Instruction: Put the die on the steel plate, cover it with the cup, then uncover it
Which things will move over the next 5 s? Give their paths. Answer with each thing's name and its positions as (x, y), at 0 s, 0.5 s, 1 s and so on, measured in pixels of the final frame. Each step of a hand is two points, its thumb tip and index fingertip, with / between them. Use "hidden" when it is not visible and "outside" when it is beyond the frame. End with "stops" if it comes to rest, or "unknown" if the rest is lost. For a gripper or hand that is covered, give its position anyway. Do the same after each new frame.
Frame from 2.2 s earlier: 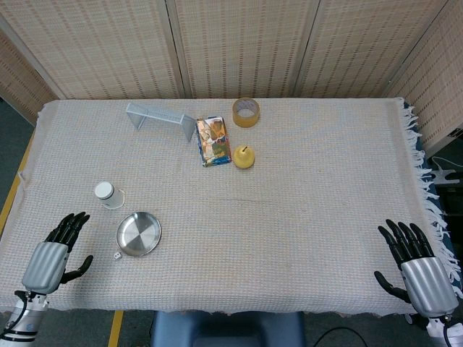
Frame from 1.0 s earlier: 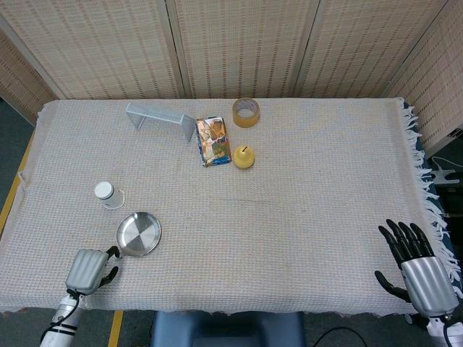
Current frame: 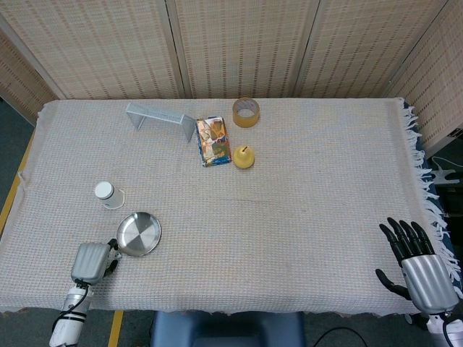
small white die: (117, 255) (118, 255) (116, 255) (115, 248) (122, 237) (138, 231) (141, 232) stops
left robot hand: (116, 261)/(116, 247) (119, 260)/(119, 249) (117, 259)/(118, 249) (116, 252)/(116, 243) (123, 242)/(124, 231) (137, 237)/(139, 225) (123, 222)/(124, 194) (113, 209)/(114, 174) (108, 205)/(110, 173) (109, 205)/(111, 181) (114, 204)/(116, 183)

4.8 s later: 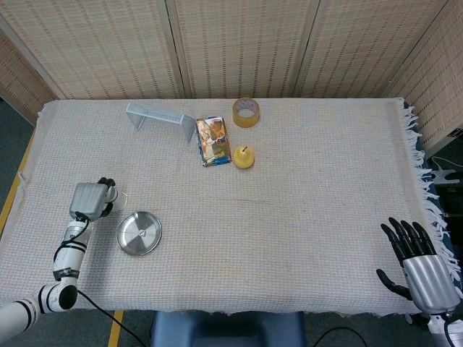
white paper cup: (113, 197) (122, 199) (137, 217) (139, 231) (132, 227) (129, 227) (127, 225) (128, 228) (124, 224) (128, 227) (113, 227)
round steel plate: (139, 233) (139, 233) (139, 233) (139, 233) (138, 233) (135, 230) (133, 228) stops
left robot hand: (111, 204)/(114, 182) (118, 205)/(120, 184) (131, 226)/(136, 205) (136, 241)/(143, 220) (127, 236)/(134, 215) (125, 236)/(130, 215) (123, 233)/(128, 212) (124, 236)/(129, 215) (120, 232)/(125, 210) (123, 235)/(129, 214) (108, 235)/(112, 214)

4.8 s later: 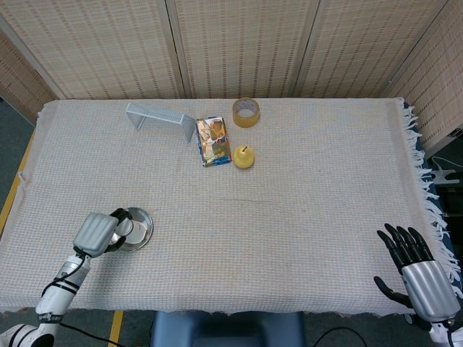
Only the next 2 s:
white paper cup: (130, 229) (88, 223) (90, 231) stops
left robot hand: (124, 237)/(131, 217) (84, 231)/(85, 210) (86, 239)/(85, 204) (83, 242)/(81, 203) (70, 258)/(66, 217)

